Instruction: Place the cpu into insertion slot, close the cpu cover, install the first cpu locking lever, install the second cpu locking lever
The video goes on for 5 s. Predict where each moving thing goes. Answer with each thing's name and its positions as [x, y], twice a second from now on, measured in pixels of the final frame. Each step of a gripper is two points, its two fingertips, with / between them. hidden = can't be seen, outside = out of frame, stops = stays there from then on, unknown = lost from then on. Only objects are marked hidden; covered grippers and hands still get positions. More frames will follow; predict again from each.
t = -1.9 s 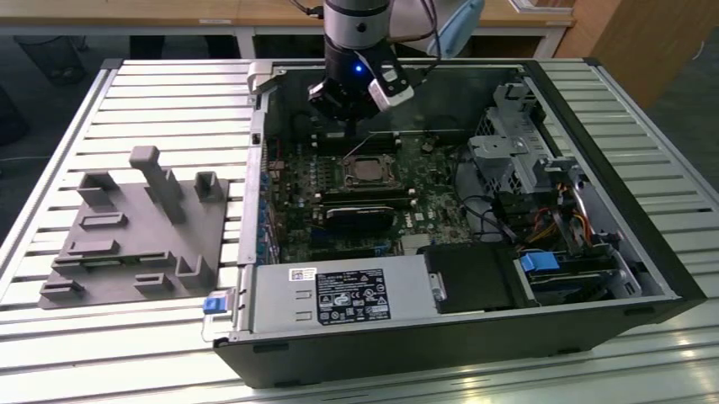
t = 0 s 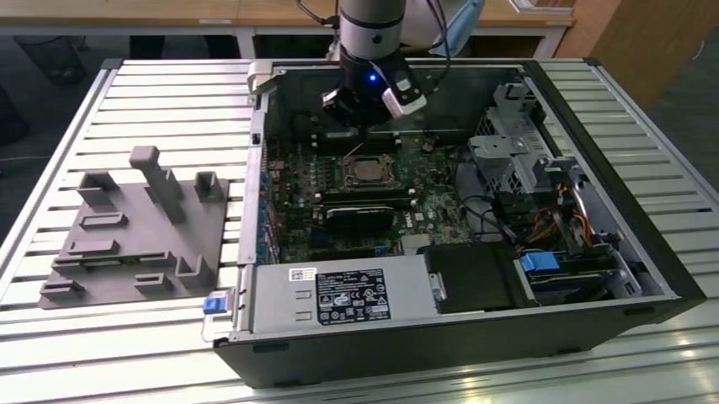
gripper: [361, 147]/[360, 147] [363, 147]/[363, 147] [366, 148]/[366, 148] [368, 150]/[368, 150] [370, 152]/[370, 152] [372, 152]/[371, 152] stops

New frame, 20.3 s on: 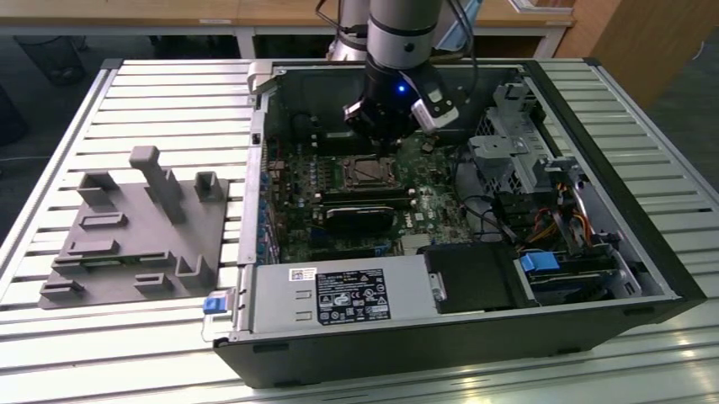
gripper: [381, 161]/[381, 161] [382, 163]/[382, 163] [382, 167]/[382, 167] [383, 169]/[382, 169] [383, 171]/[383, 171] [383, 174]/[383, 175] [384, 178]/[383, 178] [380, 180]/[379, 180] stops

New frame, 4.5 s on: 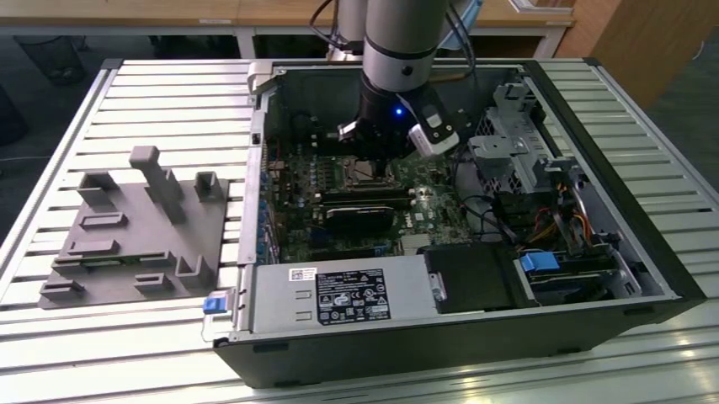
gripper: [378, 181]/[378, 181] [378, 183]/[377, 183] [374, 184]/[374, 184] [370, 183]/[370, 183] [367, 181]/[367, 181] [363, 184]/[362, 184] [362, 187]/[361, 188] [359, 189]/[359, 189] [357, 188]/[357, 188] stops

